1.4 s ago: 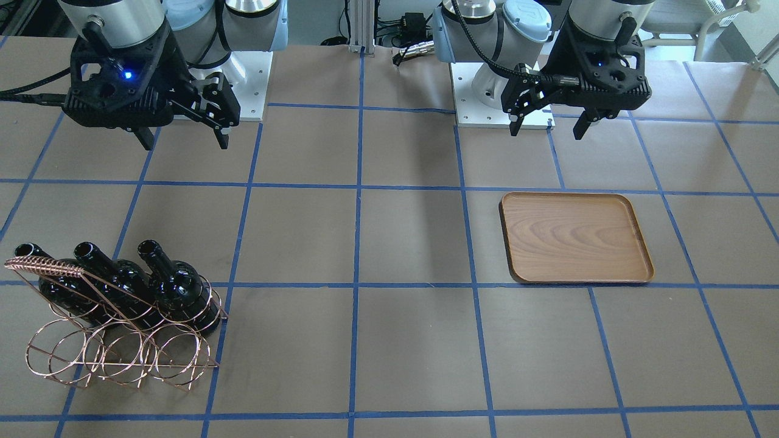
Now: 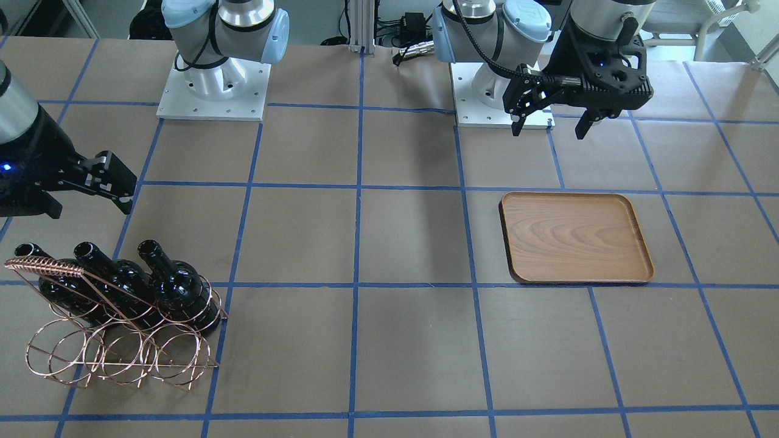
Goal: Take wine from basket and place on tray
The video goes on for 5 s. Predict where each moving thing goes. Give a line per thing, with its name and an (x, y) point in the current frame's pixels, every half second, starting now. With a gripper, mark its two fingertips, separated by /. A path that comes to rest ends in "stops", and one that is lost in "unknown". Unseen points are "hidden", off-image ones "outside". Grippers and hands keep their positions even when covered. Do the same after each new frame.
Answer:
dark wine bottle: (123, 286) (123, 286) (123, 286) (123, 286) (123, 286) (119, 278) (113, 268) (159, 237) (245, 189) (318, 163) (359, 186)
robot's left gripper: (575, 136)/(517, 134) (575, 136)/(516, 134) (575, 136)/(516, 134) (575, 136)/(517, 134) (575, 136)/(517, 134) (576, 137)/(517, 134) (576, 137)/(517, 135) (575, 137)/(517, 134) (578, 137)/(519, 135) (604, 138)/(546, 139) (628, 134)/(572, 139)
robot's right gripper: (126, 207)/(61, 211) (138, 229)/(80, 238) (131, 241)/(74, 249) (124, 251)/(70, 256) (124, 257)/(78, 261) (112, 263)/(87, 265) (100, 261)/(77, 263) (80, 179)/(53, 180) (184, 96)/(159, 94) (352, 131)/(332, 128) (410, 165)/(392, 162)

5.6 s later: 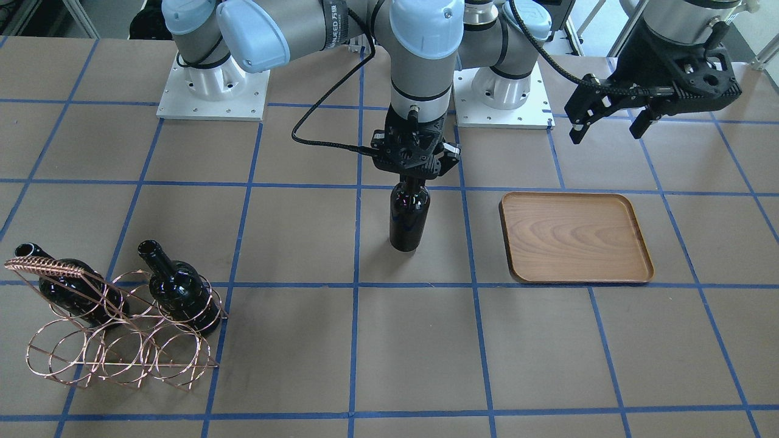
dark wine bottle: (409, 214) (409, 214) (409, 214) (409, 214) (409, 214) (409, 214) (409, 214) (409, 214) (439, 218) (480, 222) (522, 227)
robot's left gripper: (631, 137)/(576, 142) (627, 131)/(573, 136) (620, 135)/(566, 140) (556, 142)/(498, 139) (488, 152)/(432, 142) (449, 176)/(397, 164) (440, 189)/(393, 177) (429, 191)/(400, 184) (421, 190)/(404, 185) (445, 189)/(427, 184) (540, 195)/(520, 192)
robot's right gripper: (419, 182)/(402, 179) (422, 189)/(393, 183) (350, 195)/(289, 192) (217, 168)/(150, 168) (211, 154)/(144, 154) (214, 150)/(147, 150) (214, 149)/(147, 149) (211, 138)/(143, 139) (215, 131)/(147, 133) stops

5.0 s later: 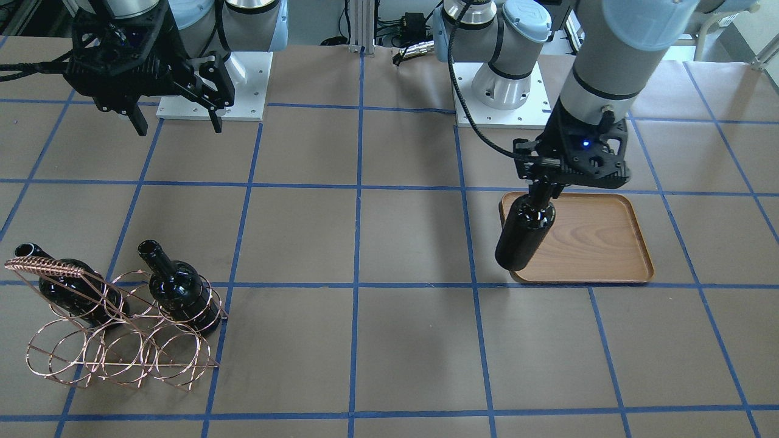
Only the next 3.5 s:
dark wine bottle: (526, 227) (553, 221) (581, 215) (595, 211) stops
robot's left gripper: (548, 194)/(528, 192) (606, 188)/(587, 186) (628, 184)/(610, 182) (629, 186)/(612, 183) (632, 187)/(612, 184) (658, 174)/(607, 170) (634, 154)/(580, 154) (573, 136)/(517, 133)

